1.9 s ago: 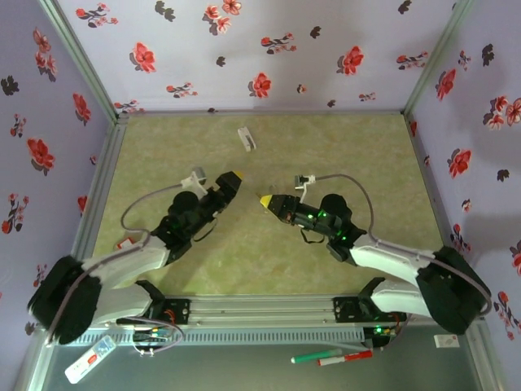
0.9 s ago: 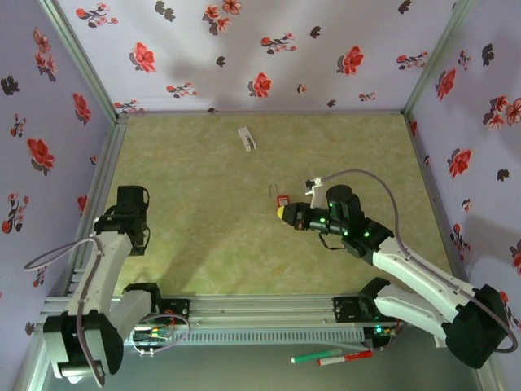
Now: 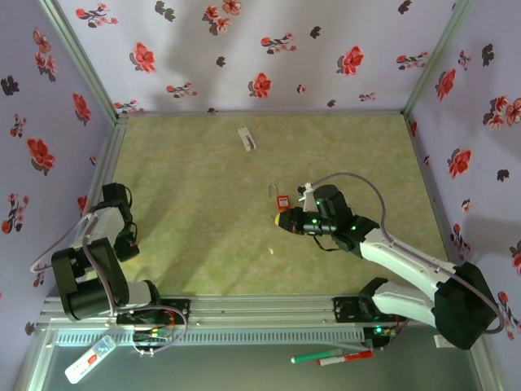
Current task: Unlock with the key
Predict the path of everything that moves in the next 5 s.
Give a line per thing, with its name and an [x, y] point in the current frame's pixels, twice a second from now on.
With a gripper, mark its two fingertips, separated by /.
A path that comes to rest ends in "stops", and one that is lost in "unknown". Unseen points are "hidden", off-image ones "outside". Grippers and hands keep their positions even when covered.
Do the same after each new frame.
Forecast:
red padlock: hidden hidden hidden hidden [204, 182] [224, 183] [234, 186] [240, 188] [243, 189] [246, 189] [249, 187]
small metal key: [275, 218] [274, 219] [274, 219] [276, 218] [267, 206] [251, 203] [248, 202] [249, 200] [251, 197] [252, 196] hidden
robot's left gripper: [124, 253]/[111, 229] [128, 253]/[119, 237] [127, 251]/[122, 242] [135, 242]/[132, 232] [193, 188]/[194, 178] [227, 186]/[229, 177] [236, 190]/[238, 181] [241, 192]/[243, 183] [244, 192]/[246, 183] [246, 192]/[249, 184] [249, 192]/[253, 184]
robot's right gripper: [277, 220]/[278, 220] [276, 221]/[277, 222] [276, 221]/[277, 221] [278, 220]/[279, 220] [270, 207]/[271, 207] [252, 205]/[253, 205] [249, 203]/[250, 203] [251, 201]/[252, 201] [254, 197]/[254, 197] stops

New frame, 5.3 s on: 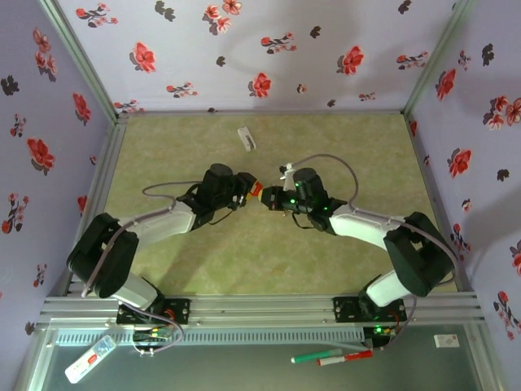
red padlock: [253, 187] [255, 191] [259, 192] [258, 195] [256, 196] [256, 196] [254, 189] [251, 180] [249, 171] [254, 177] [259, 187]
small metal key: hidden hidden hidden [263, 205] [264, 205] [263, 205] [263, 198] [262, 190] [262, 182] [263, 191] [263, 199]
robot's left gripper: [253, 190]/[257, 182] [255, 193]/[259, 185] [259, 196]/[263, 188] [256, 197]/[261, 189] [254, 199]/[259, 191] [254, 199]/[259, 192] [255, 198]/[260, 190] [255, 185]/[259, 179] [251, 175]/[254, 172] [253, 179]/[256, 177] [259, 193]/[267, 197]
robot's right gripper: [261, 194]/[262, 194] [260, 196]/[260, 196] [260, 199]/[267, 198] [264, 207]/[277, 207] [266, 204]/[272, 205] [264, 204]/[266, 205] [263, 201]/[263, 201] [265, 190]/[265, 190] [265, 178]/[265, 179] [271, 168]/[269, 176] [286, 171]/[292, 177]

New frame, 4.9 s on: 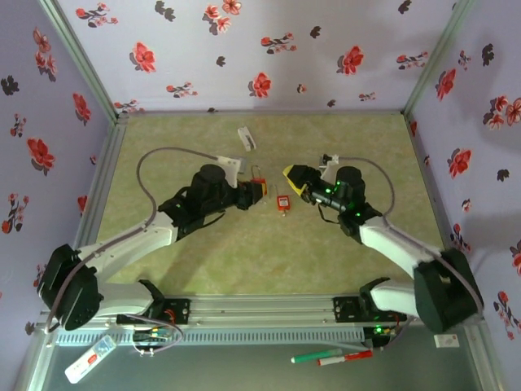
red padlock: [258, 182] [264, 210] [264, 219] [264, 227] [256, 230] [238, 226] [219, 222] [215, 221] [222, 222] [228, 221] [230, 220]
small metal key: [263, 199] hidden hidden hidden [245, 246] [229, 239] [212, 233] [210, 232] [216, 233] [221, 234] [222, 234]
robot's left gripper: [255, 185]/[263, 186] [258, 211]/[266, 217] [264, 217]/[271, 223] [269, 219]/[276, 225] [251, 226]/[259, 231] [239, 225]/[247, 229] [216, 217]/[225, 221] [204, 217]/[213, 221] [218, 218]/[226, 223] [223, 217]/[237, 223] [183, 195]/[205, 190]
robot's right gripper: [285, 171]/[289, 180] [275, 201]/[282, 202] [272, 209]/[275, 209] [284, 205]/[284, 205] [291, 191]/[307, 199] [294, 194]/[312, 201] [296, 199]/[315, 205] [298, 202]/[316, 208] [299, 202]/[317, 209] [299, 203]/[317, 209] [282, 216]/[302, 222]

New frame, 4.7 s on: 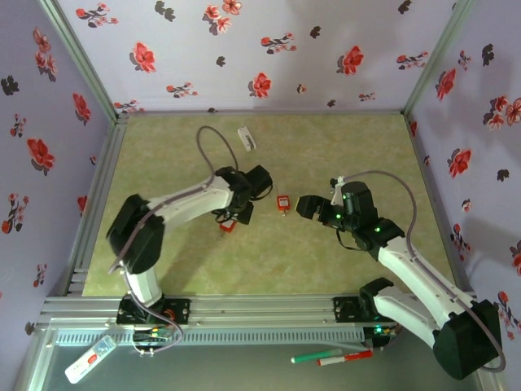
red padlock: [230, 220] [230, 220] [230, 221] [234, 223] [237, 226] [239, 225] [237, 223] [234, 225] [232, 231] [231, 235] [228, 243]
small metal key: [222, 234] [222, 234] [222, 235] [229, 237] [235, 240] [239, 240] [240, 237] [238, 238] [236, 245] [235, 249] [232, 257]
robot's left gripper: [222, 210]/[240, 216] [179, 188]/[201, 182] [175, 195]/[197, 190] [174, 200]/[196, 197] [170, 200]/[192, 196] [185, 198]/[205, 194] [216, 203]/[229, 197] [222, 212]/[233, 204] [234, 216]/[241, 211] [235, 218]/[236, 218] [230, 229]/[230, 229]
robot's right gripper: [299, 203]/[317, 210] [252, 218]/[274, 221] [221, 218]/[242, 218] [220, 219]/[240, 219] [227, 220]/[237, 220] [235, 227]/[245, 226] [235, 216]/[244, 216] [228, 219]/[235, 219] [226, 228]/[233, 226] [225, 230]/[232, 229] [223, 238]/[230, 238]

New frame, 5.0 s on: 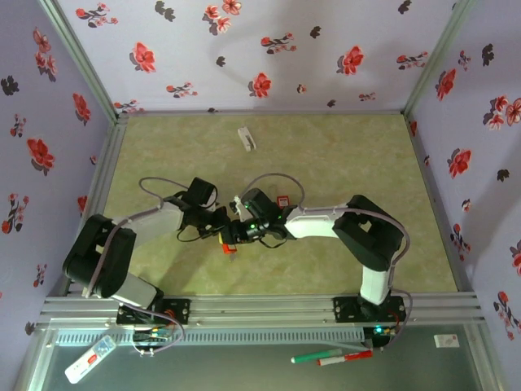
red padlock: [228, 243] [229, 244] [236, 244] [234, 243] [236, 243] hidden hidden hidden [252, 239] stops
small metal key: [232, 257] [233, 258] [239, 258] [239, 260] [235, 260] [238, 261] [241, 262] [246, 260] [252, 254] stops
robot's left gripper: [230, 229]/[230, 229] [230, 231]/[231, 231] [236, 229]/[237, 229] [232, 231]/[232, 231] [229, 230]/[239, 228] [203, 213]/[223, 206] [182, 203]/[204, 193] [180, 207]/[203, 197] [184, 208]/[206, 198] [186, 210]/[207, 200] [186, 212]/[208, 202]
robot's right gripper: [223, 239]/[230, 238] [225, 240]/[232, 239] [235, 239]/[244, 239] [256, 234]/[267, 234] [257, 232]/[270, 233] [238, 243]/[256, 241] [231, 245]/[249, 241] [240, 244]/[246, 243] [250, 224]/[256, 222] [243, 246]/[261, 243] [245, 242]/[261, 240]

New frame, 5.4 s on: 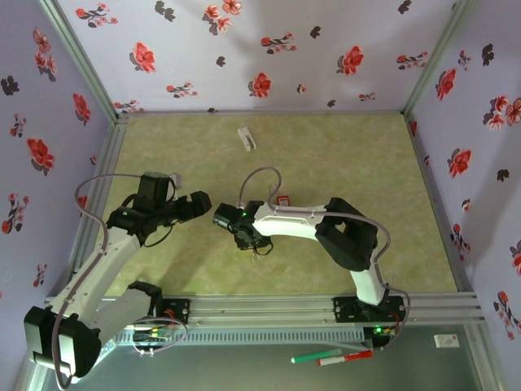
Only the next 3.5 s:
red padlock: [252, 239] [243, 243] [234, 248] [231, 246] [238, 234] [245, 222] [248, 217] [248, 217]
small metal key: [254, 255] [245, 258] [235, 261] [232, 259] [240, 248] [247, 237] [251, 232] [252, 232]
robot's left gripper: [186, 212]/[208, 202] [186, 212]/[208, 202] [186, 212]/[208, 203] [188, 216]/[210, 207] [188, 216]/[210, 207] [189, 215]/[210, 207] [183, 207]/[205, 196] [153, 196]/[181, 188]
robot's right gripper: [250, 242]/[259, 240] [237, 237]/[247, 235] [219, 254]/[227, 255] [226, 248]/[235, 251] [246, 244]/[255, 244] [244, 222]/[253, 221] [248, 205]/[277, 203] [350, 195]/[380, 201]

